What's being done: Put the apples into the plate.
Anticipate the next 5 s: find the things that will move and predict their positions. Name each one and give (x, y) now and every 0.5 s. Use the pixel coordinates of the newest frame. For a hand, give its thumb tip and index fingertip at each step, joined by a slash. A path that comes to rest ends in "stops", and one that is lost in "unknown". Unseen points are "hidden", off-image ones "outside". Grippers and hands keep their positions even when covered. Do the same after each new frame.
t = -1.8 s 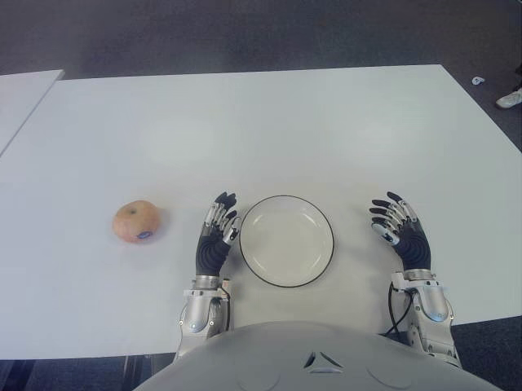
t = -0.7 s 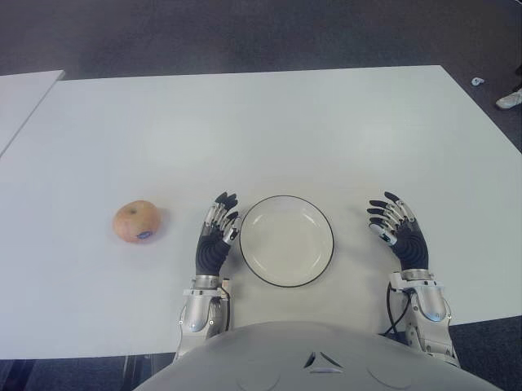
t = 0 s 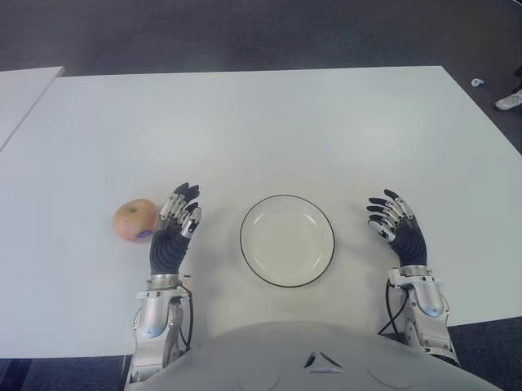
left robot hand: (200, 208)/(188, 183) (197, 191)/(187, 164) (196, 178)/(188, 144) (206, 194)/(193, 146) (201, 206)/(193, 152) (180, 211)/(178, 158) (160, 219)/(157, 168) (154, 229)/(142, 184) (161, 231)/(147, 188) (170, 230)/(157, 188) (179, 229)/(166, 188)
right robot hand: (369, 222)/(384, 191) (367, 221)/(383, 189) (365, 218)/(380, 187) (365, 217)/(381, 185) (366, 216)/(381, 184) (366, 216)/(381, 184) (368, 216)/(382, 185) (376, 215)/(391, 186) (382, 214)/(397, 185) (386, 212)/(402, 183) (390, 210)/(407, 182)

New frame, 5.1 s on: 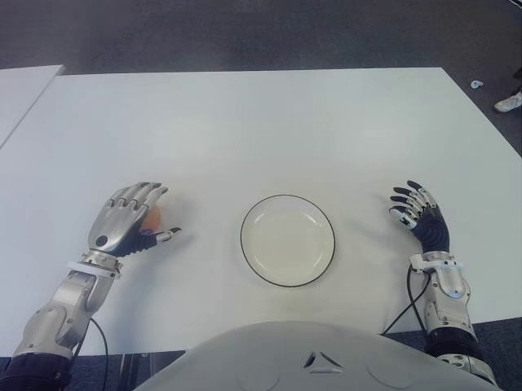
red-yellow apple: (138, 218) (138, 218) (138, 218) (138, 216) (138, 213) (138, 209) (138, 206) (139, 204) (138, 203) (138, 200) (138, 197)
left robot hand: (181, 229)/(168, 189) (182, 228)/(169, 189) (183, 227)/(170, 189) (184, 223)/(170, 186) (184, 218)/(168, 182) (183, 212)/(166, 177) (183, 206)/(164, 172) (183, 203)/(163, 170) (183, 201)/(161, 170) (181, 200)/(160, 177) (179, 198)/(159, 179)
right robot hand: (390, 210)/(407, 182) (392, 211)/(409, 182) (394, 211)/(410, 182) (399, 214)/(415, 185) (405, 218)/(422, 188) (413, 222)/(429, 192) (421, 225)/(434, 195) (428, 227)/(441, 199) (430, 229)/(443, 201) stops

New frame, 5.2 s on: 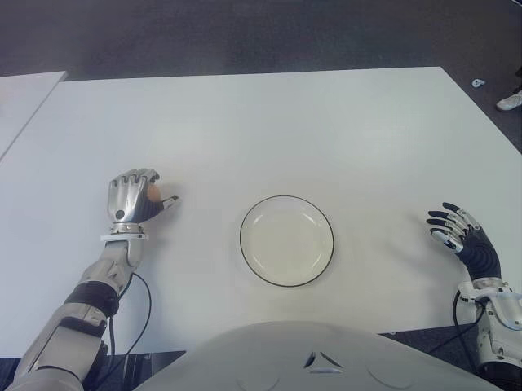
red-yellow apple: (139, 196) (138, 195) (139, 197) (144, 211) (151, 236) stops
left robot hand: (179, 197)/(158, 178) (178, 196)/(157, 177) (178, 198)/(159, 178) (184, 214)/(168, 190) (198, 219)/(186, 193) (212, 211)/(203, 181) (230, 200)/(227, 167) (243, 193)/(244, 154) (245, 198)/(246, 149) (247, 203)/(248, 145) (243, 209)/(242, 146)
right robot hand: (432, 232)/(443, 204) (432, 232)/(443, 203) (431, 231)/(444, 203) (428, 228)/(442, 201) (413, 223)/(430, 195) (400, 217)/(416, 189) (391, 210)/(409, 181) (388, 204)/(406, 174) (388, 202)/(407, 172) (388, 200)/(408, 170) (388, 198)/(409, 169)

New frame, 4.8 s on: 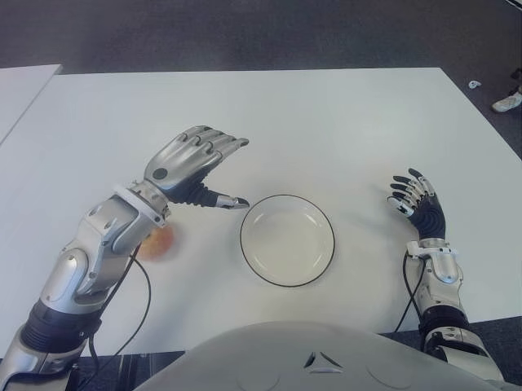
red-yellow apple: (152, 239) (152, 239) (152, 239) (151, 239) (151, 239) (152, 237) (152, 238) (152, 238) (153, 237) (155, 235) (159, 231)
left robot hand: (249, 205)/(249, 142) (235, 214)/(232, 153) (215, 220)/(207, 166) (203, 227)/(189, 178) (190, 236)/(172, 190) (184, 240)/(164, 195) (187, 241)/(167, 197) (191, 243)/(171, 200) (196, 242)/(177, 200) (201, 238)/(181, 199) (202, 237)/(181, 207)
right robot hand: (388, 199)/(409, 169) (389, 197)/(410, 168) (393, 197)/(414, 169) (399, 203)/(424, 173) (401, 209)/(431, 177) (399, 211)/(431, 179) (400, 211)/(431, 179) (400, 210)/(431, 179) (401, 210)/(431, 179) (402, 210)/(432, 179) (405, 208)/(434, 179)

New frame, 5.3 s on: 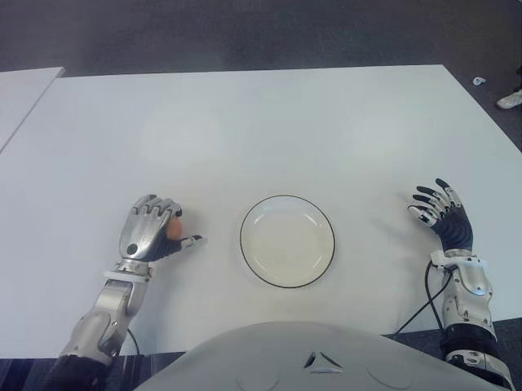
red-yellow apple: (160, 230) (157, 228) (157, 228) (155, 229) (153, 229) (152, 230) (150, 231) (143, 235) (130, 245) (126, 249) (127, 248)
left robot hand: (201, 237)/(179, 215) (199, 232)/(178, 216) (200, 230)/(177, 220) (201, 229)/(175, 224) (202, 229)/(175, 226) (202, 229)/(175, 226) (202, 230)/(175, 226) (203, 235)/(176, 224) (205, 246)/(178, 222) (205, 241)/(180, 195) (201, 240)/(174, 195)
right robot hand: (408, 207)/(436, 179) (414, 204)/(441, 178) (418, 202)/(444, 177) (419, 200)/(445, 177) (419, 200)/(446, 177) (419, 201)/(446, 177) (418, 201)/(446, 177) (418, 202)/(446, 177) (418, 203)/(447, 178) (414, 202)/(442, 176) (411, 203)/(440, 176)

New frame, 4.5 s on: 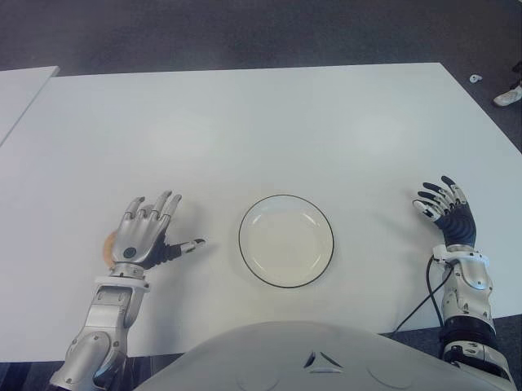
left robot hand: (205, 241)/(180, 195) (201, 240)/(174, 195) (198, 239)/(169, 194) (191, 240)/(160, 194) (179, 243)/(147, 196) (161, 252)/(125, 206) (157, 260)/(119, 216) (154, 264)/(116, 220) (153, 263)/(116, 220) (154, 259)/(116, 216) (154, 256)/(116, 212)
right robot hand: (414, 202)/(442, 176) (411, 203)/(440, 176) (409, 203)/(438, 177) (405, 204)/(434, 177) (401, 206)/(430, 177) (400, 208)/(426, 179) (399, 207)/(424, 179) (399, 206)/(425, 178) (401, 203)/(426, 177) stops

